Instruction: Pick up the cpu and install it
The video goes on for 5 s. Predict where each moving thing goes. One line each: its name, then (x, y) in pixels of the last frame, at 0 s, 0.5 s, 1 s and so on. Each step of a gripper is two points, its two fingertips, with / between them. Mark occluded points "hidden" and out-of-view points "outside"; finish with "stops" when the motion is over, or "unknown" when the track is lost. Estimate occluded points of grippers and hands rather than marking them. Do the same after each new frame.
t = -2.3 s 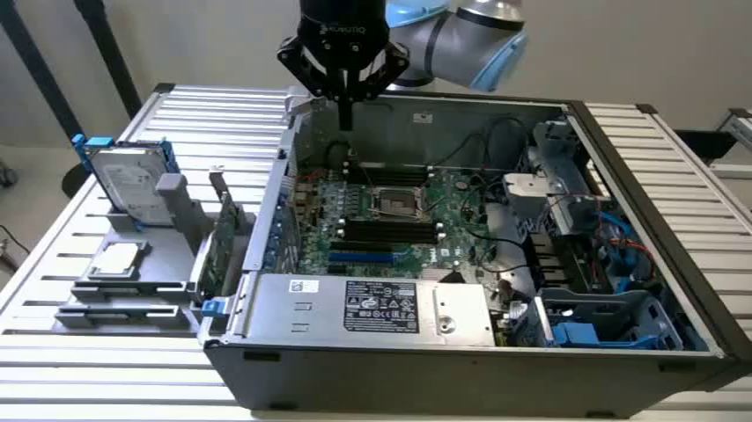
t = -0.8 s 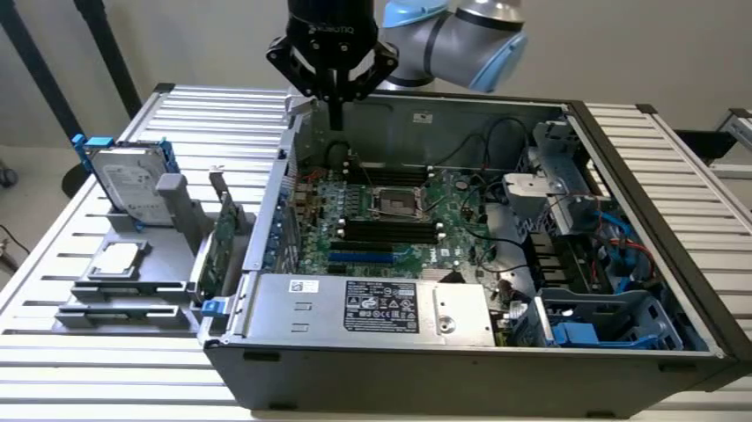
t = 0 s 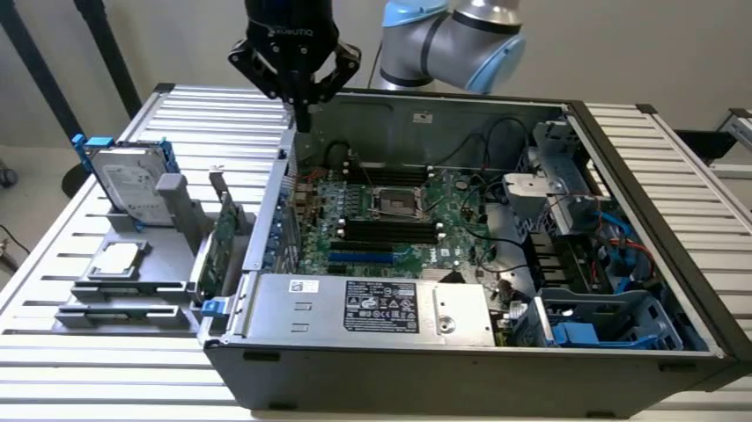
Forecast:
gripper: (307, 127)/(307, 127) (288, 130)/(287, 130) (268, 133)/(268, 133) (249, 137)/(248, 137) (229, 140)/(229, 140) (210, 143)/(209, 143) (191, 146)/(190, 146) (171, 149)/(171, 149) (152, 152)/(152, 152) (133, 155)/(133, 155) (114, 158)/(114, 158)

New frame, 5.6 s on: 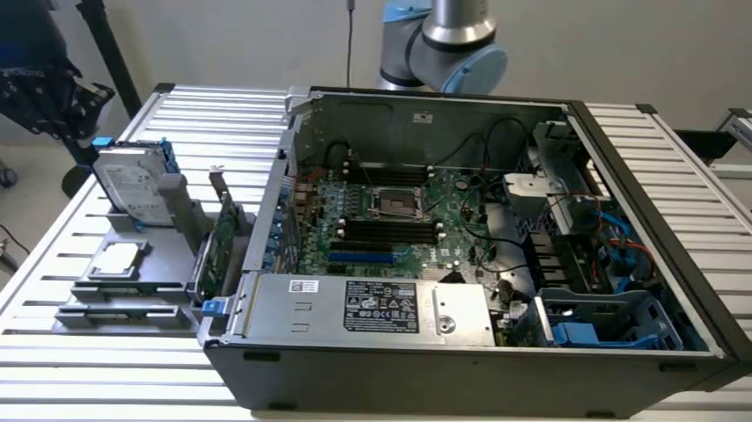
gripper: (92, 161)/(91, 161) (78, 163)/(78, 163) (77, 163)/(77, 163) (77, 163)/(77, 163) (77, 163)/(77, 163) (78, 163)/(76, 163) (87, 164)/(68, 163) (99, 168)/(61, 167) (106, 173)/(63, 173) (110, 177)/(67, 179) (114, 182)/(71, 185)

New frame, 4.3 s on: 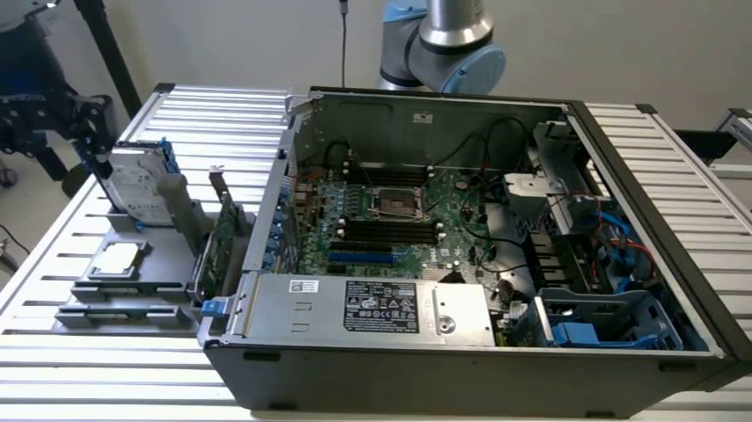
gripper: (108, 175)/(65, 177) (113, 180)/(69, 183) (116, 186)/(73, 189) (119, 191)/(77, 194) (122, 196)/(80, 199) (120, 201)/(78, 204) (120, 211)/(78, 213) (120, 219)/(79, 221) (122, 226)/(82, 227) (126, 230)/(86, 232) (129, 235)/(89, 237)

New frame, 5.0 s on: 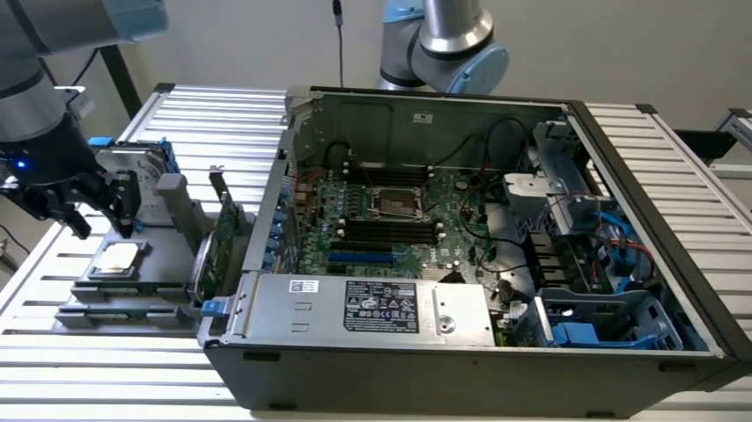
gripper: (129, 235)/(89, 237) (130, 240)/(91, 241) (130, 241)/(91, 242) (130, 241)/(91, 242) (131, 242)/(92, 244) (131, 244)/(92, 246) (132, 247)/(93, 248) (135, 249)/(90, 251) (137, 253)/(92, 254) stops

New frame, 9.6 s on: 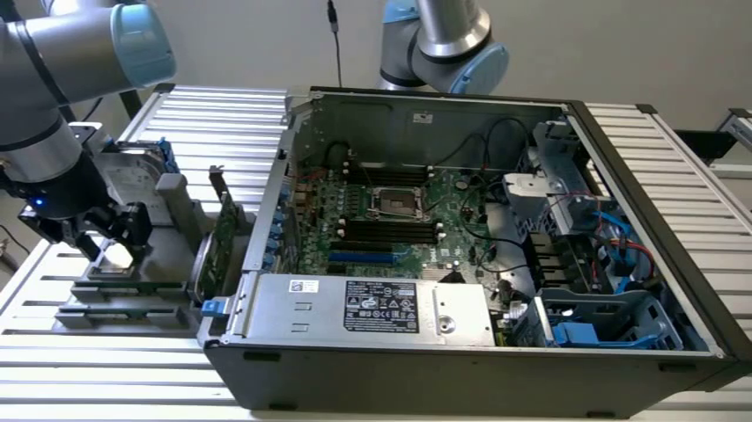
silver CPU: (116, 258) (116, 258) (116, 258) (116, 258) (116, 258) (116, 257) (116, 255) (113, 250) (110, 245) (106, 241) (102, 236)
gripper: (139, 259)/(97, 259) (139, 259)/(97, 259) (137, 260)/(101, 260) (137, 260)/(101, 260) (136, 260)/(103, 260) (136, 260)/(103, 260) (135, 259)/(102, 259) (134, 258)/(101, 258) (132, 255)/(99, 254) (128, 249)/(94, 248) (124, 241)/(88, 240)

